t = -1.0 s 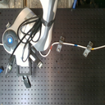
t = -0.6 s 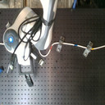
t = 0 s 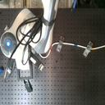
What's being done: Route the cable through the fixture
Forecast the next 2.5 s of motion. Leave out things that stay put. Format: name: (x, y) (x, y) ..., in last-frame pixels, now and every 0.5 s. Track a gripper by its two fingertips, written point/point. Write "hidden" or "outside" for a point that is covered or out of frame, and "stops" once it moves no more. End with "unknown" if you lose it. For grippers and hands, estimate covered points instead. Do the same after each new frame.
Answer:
robot's right gripper: (30, 50)/(30, 49) (31, 48)/(31, 47) (31, 47)/(31, 46) (30, 46)/(30, 45) (30, 48)/(30, 47) (31, 47)/(32, 46)

